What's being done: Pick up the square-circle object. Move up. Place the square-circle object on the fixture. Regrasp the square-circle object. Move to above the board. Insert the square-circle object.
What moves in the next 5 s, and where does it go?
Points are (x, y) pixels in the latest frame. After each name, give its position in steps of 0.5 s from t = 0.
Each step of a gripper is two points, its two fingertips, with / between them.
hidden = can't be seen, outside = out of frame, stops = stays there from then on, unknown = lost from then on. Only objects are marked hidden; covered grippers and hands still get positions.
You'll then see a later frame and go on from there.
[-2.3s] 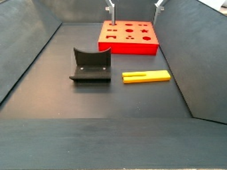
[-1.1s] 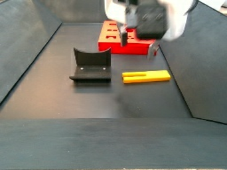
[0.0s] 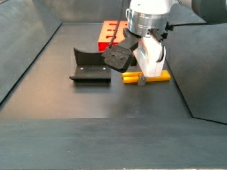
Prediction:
yellow two-pronged square-circle peg: (146, 76) (146, 76) (146, 76) (147, 74) (148, 71) (150, 62) (153, 48) (156, 32) (152, 27) (134, 33) (116, 36)
gripper: (133, 66)/(140, 83) (135, 70)/(142, 86) (137, 74)/(140, 81) (138, 72)/(141, 79) (139, 70)/(142, 78) (140, 60)/(144, 67) (142, 48)/(145, 55) (145, 30)/(150, 36) (140, 27)/(148, 33) (123, 34)/(133, 39) (106, 37)/(119, 42)

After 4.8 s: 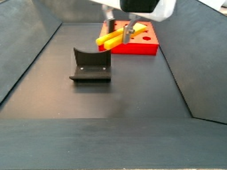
yellow two-pronged square-circle peg: (122, 36) (107, 31) (93, 11) (91, 12) (92, 28) (92, 44) (92, 54) stops
gripper: (112, 36)/(124, 42) (97, 31)/(110, 35) (84, 16)/(98, 19) (84, 15)/(97, 16) (85, 24)/(98, 24) (86, 46)/(98, 46) (79, 59)/(104, 58) (76, 44)/(102, 43) (76, 30)/(105, 29) (93, 30)/(122, 29) (112, 32)/(140, 32)

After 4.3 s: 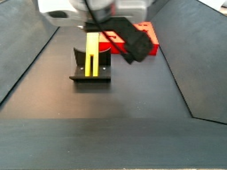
gripper: (86, 30)/(115, 29) (104, 30)/(132, 29) (115, 33)/(140, 36) (118, 33)/(139, 38) (120, 34)/(136, 40) (122, 35)/(132, 40) (124, 37)/(128, 38) (120, 37)/(121, 38) (112, 38)/(111, 38) (104, 38)/(102, 38) (98, 38)/(95, 38)

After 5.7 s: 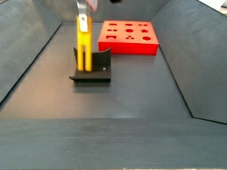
yellow two-pronged square-circle peg: (84, 43) (69, 18) (76, 6) (86, 1) hidden hidden hidden hidden hidden (128, 1) (129, 1)
gripper: (86, 30)/(83, 30) (74, 5)/(69, 1) outside outside outside outside outside outside outside outside outside

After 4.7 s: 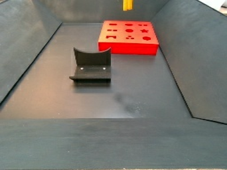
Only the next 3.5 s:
yellow two-pronged square-circle peg: (128, 1) (130, 1) (134, 1) (140, 2) (144, 6) (146, 8) (148, 10) (148, 15)
gripper: outside outside outside outside outside outside outside (149, 4)/(149, 6)

